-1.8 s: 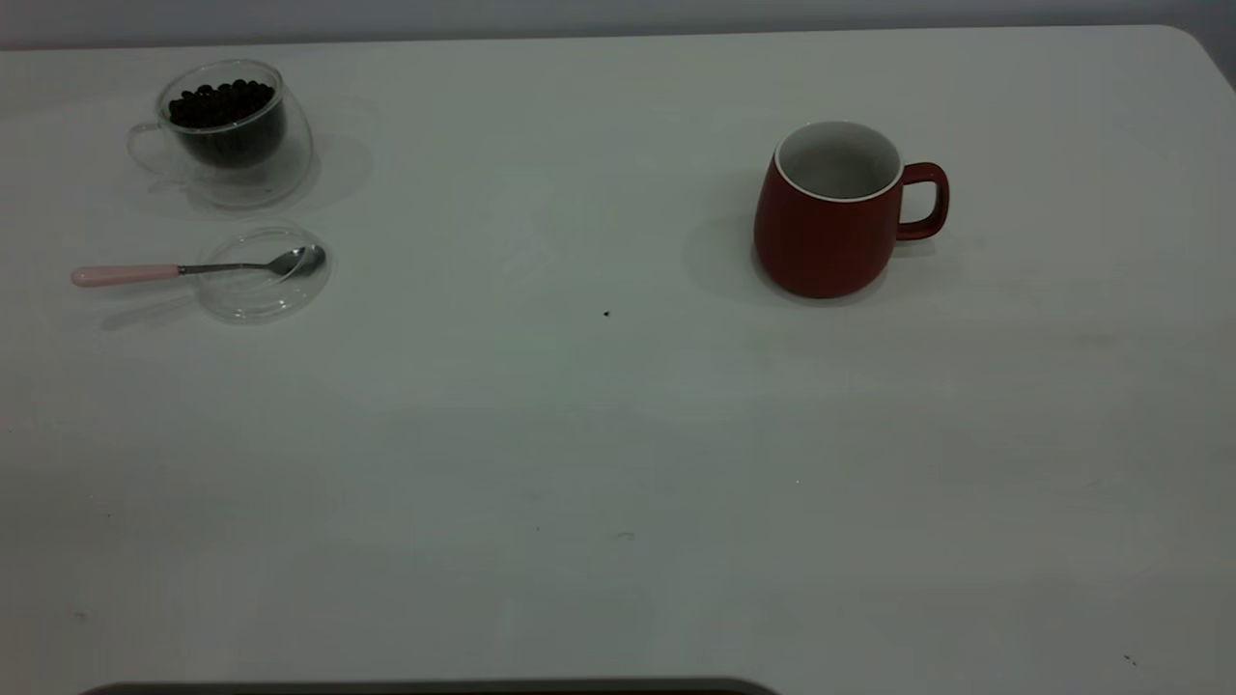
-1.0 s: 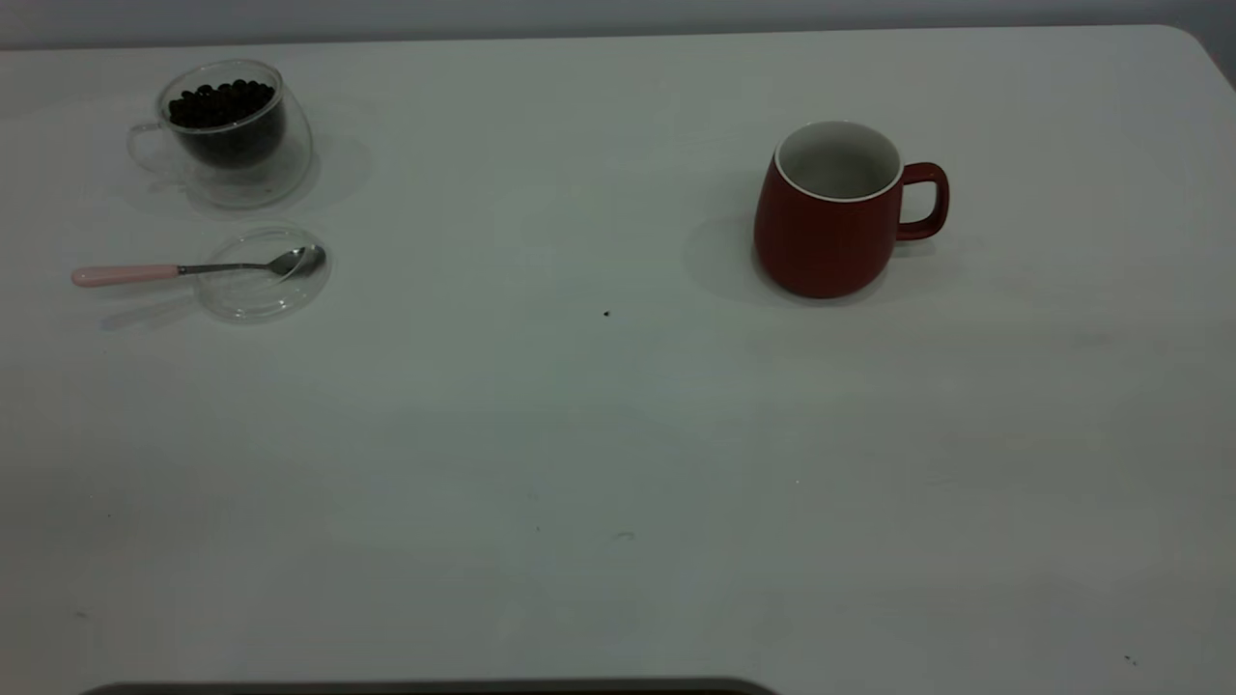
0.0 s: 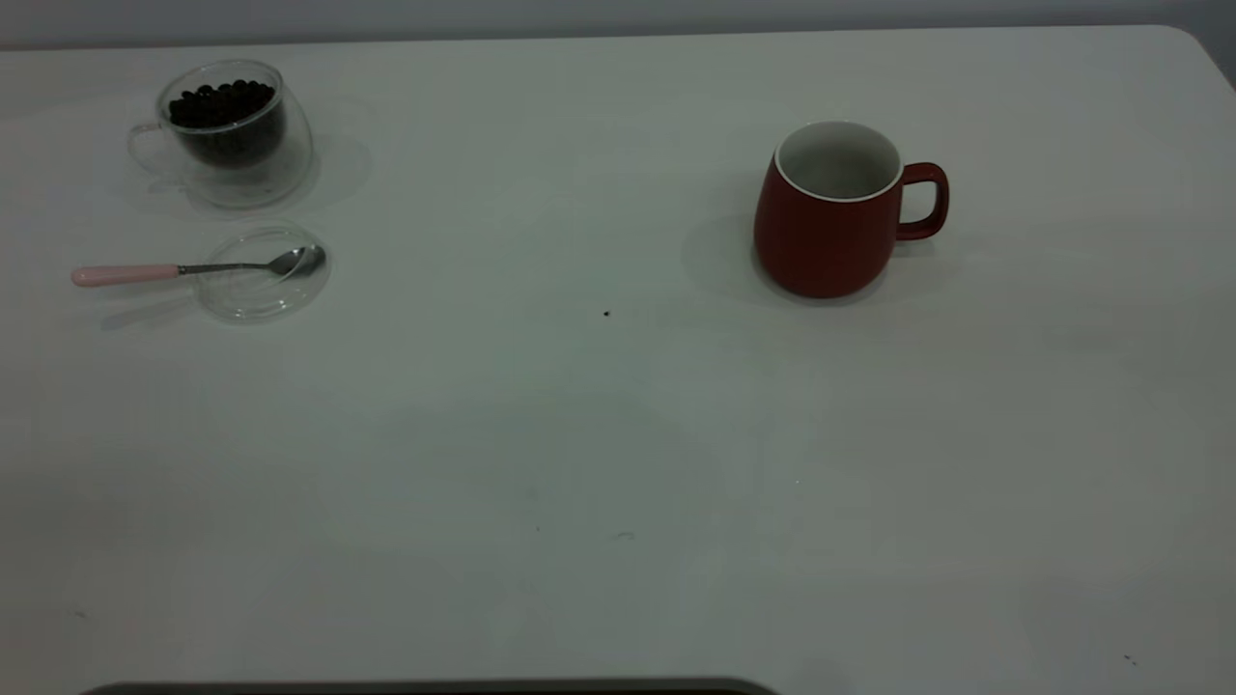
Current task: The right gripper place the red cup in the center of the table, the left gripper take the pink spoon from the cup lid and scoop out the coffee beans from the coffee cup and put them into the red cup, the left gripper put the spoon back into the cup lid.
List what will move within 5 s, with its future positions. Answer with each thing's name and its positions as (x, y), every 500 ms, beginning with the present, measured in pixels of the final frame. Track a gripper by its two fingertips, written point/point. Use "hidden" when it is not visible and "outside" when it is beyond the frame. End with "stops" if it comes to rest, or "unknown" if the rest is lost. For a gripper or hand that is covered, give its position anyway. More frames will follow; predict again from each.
red cup: (842, 210) (842, 210) (837, 211) (772, 216) (707, 221) (645, 226) stops
right gripper: outside outside (1106, 153)/(1087, 138) (974, 188)/(965, 168) (843, 223)/(842, 199) (717, 257)/(724, 228) outside outside outside outside outside

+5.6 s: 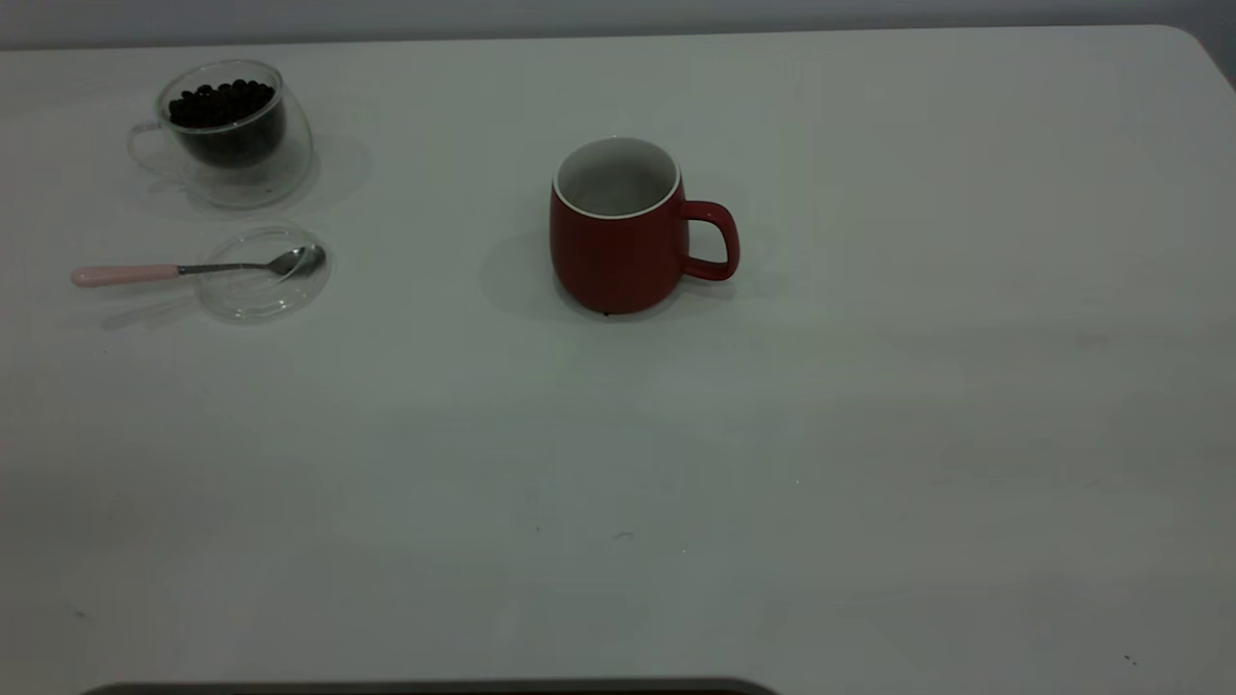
left gripper: outside outside outside outside outside outside outside outside (31, 243)/(8, 307) (93, 235)/(74, 301) (122, 240)/(109, 299)

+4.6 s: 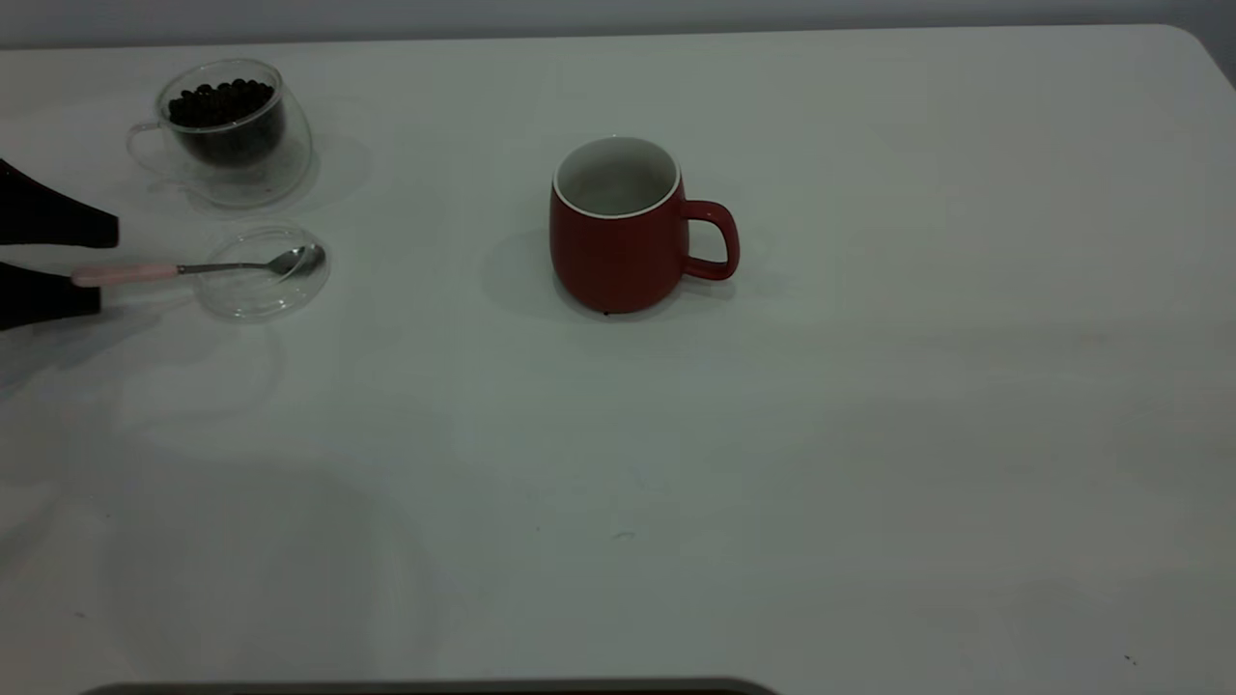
pink-handled spoon: (199, 268) (199, 268) (189, 264) (109, 203) (78, 122) (104, 72) (136, 103) (145, 111) (126, 97) (123, 103) (136, 96)
left gripper: (116, 232)/(99, 299) (123, 244)/(112, 299) (108, 254)/(101, 287) outside outside outside (52, 90)/(48, 113) (63, 102)/(60, 125) (41, 91)/(41, 116) (38, 99)/(39, 124) (51, 93)/(52, 118)

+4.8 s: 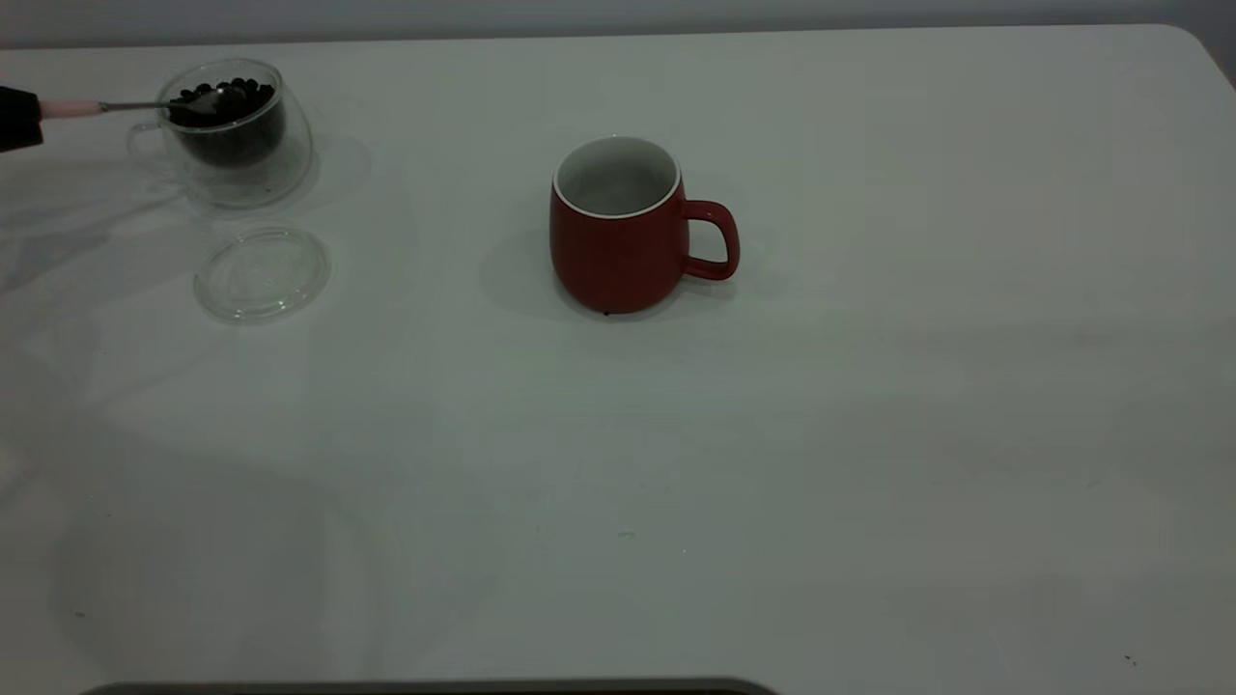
pink-handled spoon: (122, 106) (159, 81) (196, 56) (277, 45) (403, 55) (478, 70) (505, 87) (515, 113) (525, 126) (503, 105) (342, 29)
left gripper: (37, 104)/(39, 129) (72, 76)/(73, 101) (108, 48)/(108, 74) (190, 32)/(188, 57) (318, 36)/(313, 61) (392, 43)/(385, 69) (419, 53)/(408, 80) (431, 76)/(419, 100) (444, 87)/(430, 108) (418, 68)/(405, 89) (238, 2)/(230, 23)

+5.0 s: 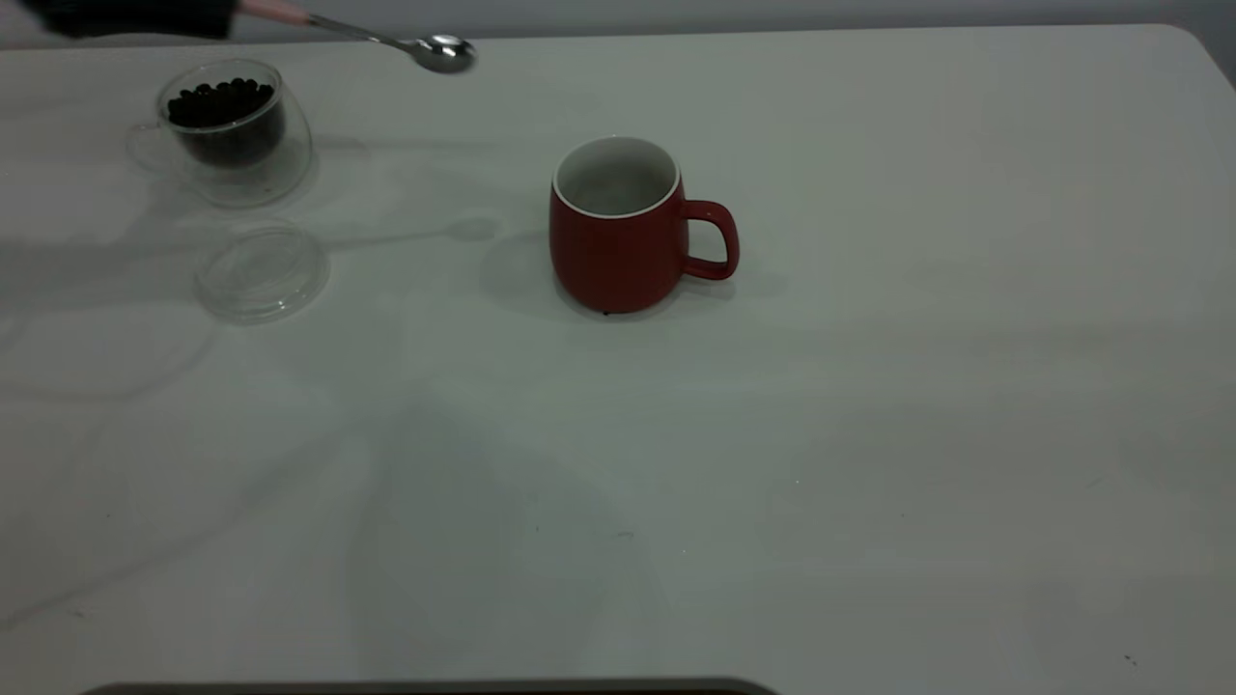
pink-handled spoon: (342, 29) (143, 114) (154, 208) (159, 239) (175, 262) (212, 260) stops
left gripper: (238, 2)/(230, 23) (35, 100)/(33, 129) (50, 199)/(48, 228) (62, 232)/(59, 260) (86, 257)/(83, 283) (130, 257)/(127, 283) (131, 254)/(120, 298) (77, 227)/(55, 271) (103, 86)/(49, 110) outside outside

